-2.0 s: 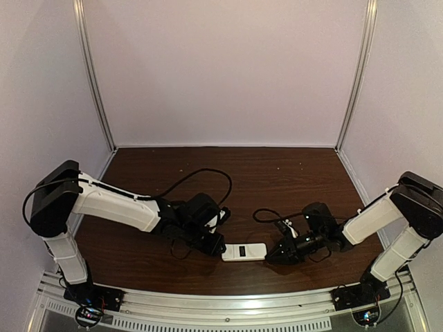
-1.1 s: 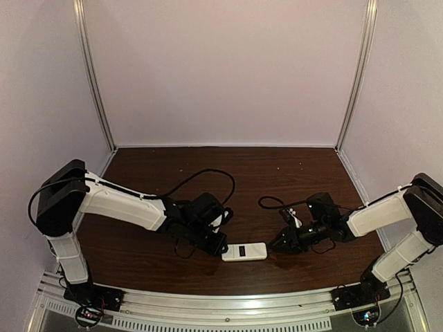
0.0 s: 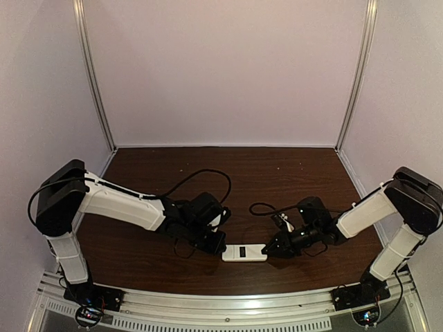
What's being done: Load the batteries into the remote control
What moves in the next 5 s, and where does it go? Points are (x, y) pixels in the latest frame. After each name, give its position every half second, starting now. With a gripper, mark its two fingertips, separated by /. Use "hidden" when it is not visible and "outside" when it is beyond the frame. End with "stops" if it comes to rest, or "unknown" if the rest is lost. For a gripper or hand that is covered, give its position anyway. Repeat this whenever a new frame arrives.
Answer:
white remote control with red keypad: (244, 252) (244, 253) (244, 253) (244, 254) (244, 255) (245, 258) (248, 262) (255, 257) stops
robot's left gripper: (223, 250)/(226, 251) (224, 251)/(226, 251) (224, 252)/(227, 253) (224, 251)/(228, 252) (225, 250)/(228, 251) (230, 248)/(232, 248) (236, 245)/(239, 246) (224, 257)/(235, 260) (224, 245)/(235, 255) (231, 246)/(244, 264) (237, 250)/(250, 267)
robot's right gripper: (261, 252)/(264, 254) (261, 252)/(264, 254) (261, 253)/(263, 255) (261, 255)/(264, 257) (261, 256)/(264, 259) (260, 268)/(262, 270) (261, 274)/(263, 277) (266, 246)/(271, 250) (265, 244)/(270, 247) (262, 240)/(268, 243) (263, 235)/(271, 240)

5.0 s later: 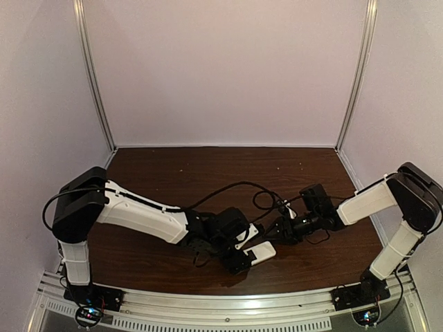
white remote control with red keypad: (254, 256) (261, 227) (267, 197) (264, 194) (255, 206) (246, 223) (248, 240) (251, 255) (252, 259) stops
robot's left gripper: (237, 249)/(249, 266) (242, 253)/(251, 265) (254, 200)/(262, 207) (262, 187)/(265, 191) (260, 188)/(263, 191) (233, 228)/(241, 239) (242, 250)/(244, 266) (242, 252)/(243, 268) (237, 238)/(242, 261) (215, 251)/(224, 257) (224, 255)/(231, 257)
robot's right gripper: (263, 236)/(270, 240) (275, 212)/(283, 217) (287, 179)/(291, 183) (277, 174)/(275, 176) (276, 173)/(273, 176) (281, 205)/(289, 210) (277, 238)/(286, 242) (273, 249)/(281, 252) (271, 249)/(279, 252) (270, 251)/(276, 254) (270, 252)/(276, 254)

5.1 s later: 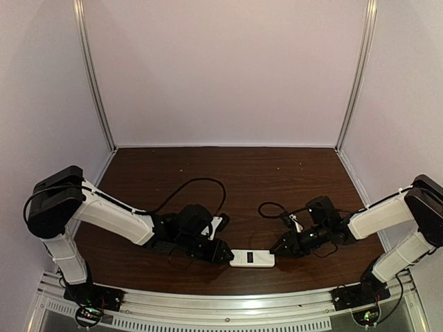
white remote control with red keypad: (252, 259) (253, 260) (254, 261) (254, 261) (254, 261) (255, 262) (255, 261) (255, 261) (255, 261) (254, 261) (254, 232)
robot's left gripper: (226, 256)/(233, 257) (231, 255)/(235, 256) (233, 255)/(236, 256) (233, 256)/(237, 256) (234, 256)/(237, 256) (235, 257)/(237, 258) (233, 258)/(235, 258) (220, 244)/(237, 252) (252, 236)/(259, 262) (254, 256)/(254, 270) (252, 231)/(254, 245)
robot's right gripper: (270, 252)/(275, 254) (269, 254)/(273, 255) (270, 250)/(277, 252) (283, 264)/(289, 266) (274, 265)/(278, 267) (273, 266)/(276, 267) (274, 263)/(277, 265) (276, 245)/(284, 249) (293, 204)/(307, 208) (303, 195)/(317, 198) (299, 191)/(308, 193)

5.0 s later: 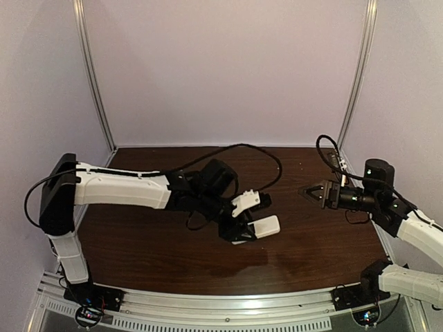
white remote control with red keypad: (254, 230) (265, 202) (266, 193) (266, 190) (265, 204) (264, 222) (263, 234) (263, 237) stops
robot's left gripper: (253, 224)/(255, 239) (265, 195)/(267, 207) (267, 191)/(267, 200) (257, 187)/(259, 198) (218, 173)/(232, 180) (206, 187)/(223, 194) (194, 188)/(213, 194) (191, 189)/(211, 196) (181, 167)/(202, 169) (166, 180)/(186, 181) (157, 206)/(177, 207)
robot's right gripper: (299, 190)/(307, 191) (285, 185)/(281, 178) (276, 180)/(274, 175) (269, 174)/(270, 174) (269, 204)/(280, 207) (259, 220)/(272, 217) (250, 228)/(263, 222) (243, 234)/(262, 224) (243, 201)/(266, 194) (297, 170)/(318, 172) (298, 194)/(317, 196)

